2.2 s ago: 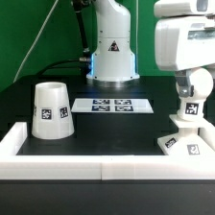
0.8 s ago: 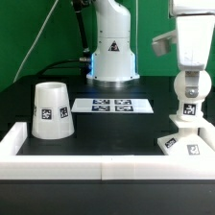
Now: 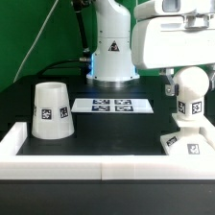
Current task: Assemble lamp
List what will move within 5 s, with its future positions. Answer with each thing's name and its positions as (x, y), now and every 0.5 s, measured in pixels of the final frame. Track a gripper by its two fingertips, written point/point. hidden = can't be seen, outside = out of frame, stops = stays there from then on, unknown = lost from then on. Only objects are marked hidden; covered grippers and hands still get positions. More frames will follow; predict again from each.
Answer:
gripper: (177, 95)/(204, 91) (173, 94)/(205, 92) (178, 93)/(211, 92) (184, 93)/(210, 94) (182, 92)/(213, 94) (177, 93)/outside (176, 93)/outside (174, 95)/(205, 88) (183, 95)/(196, 88) (205, 93)/(197, 86) (202, 97)/(185, 90)

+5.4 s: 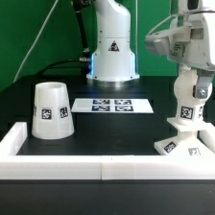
white lamp bulb: (191, 96) (189, 96) (184, 96) (189, 97) (193, 95) (196, 95) (196, 96) (194, 96) (189, 96) (184, 96) (183, 96)
white lamp base: (187, 143) (186, 143) (181, 143) (186, 143) (191, 141) (192, 141) (193, 142) (191, 143) (185, 142) (180, 141) (178, 141)
gripper: (199, 97)/(186, 91) (192, 97)/(181, 91) (180, 97)/(188, 93) (177, 96)/(196, 93) (177, 93)/(209, 92) (178, 94)/(213, 94) (180, 94)/(213, 94) (184, 94)/(213, 95) (191, 92)/(210, 95) (194, 92)/(211, 95) (190, 85)/outside

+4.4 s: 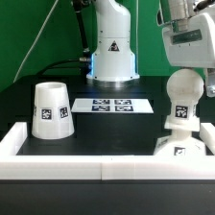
gripper: (195, 92)/(209, 95) (191, 87)/outside (188, 81)/outside (179, 79)/outside (168, 80)/(206, 81) (127, 82)/(165, 83) (103, 84)/(139, 84) (69, 79)/(107, 81) (60, 77)/(97, 78) (50, 78)/(86, 79) (49, 91)/(85, 93)

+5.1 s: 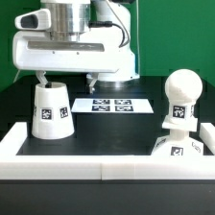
white lamp shade: (52, 111) (53, 112) (58, 110) (66, 106) (105, 88) (119, 76) (134, 53) (159, 45) (185, 57) (184, 74) (175, 94)
white lamp base: (178, 141) (178, 141) (178, 141) (178, 141) (178, 141) (178, 141) (178, 141) (178, 141) (178, 141) (177, 141) (171, 142)
gripper: (49, 92)/(84, 94) (52, 94)/(82, 95) (66, 95)/(69, 95) (70, 94)/(72, 94) (124, 72)/(126, 72) (137, 58)/(140, 58) (156, 27)/(159, 27) (188, 9)/(191, 9) outside (206, 52)/(209, 52) (198, 70)/(201, 70)

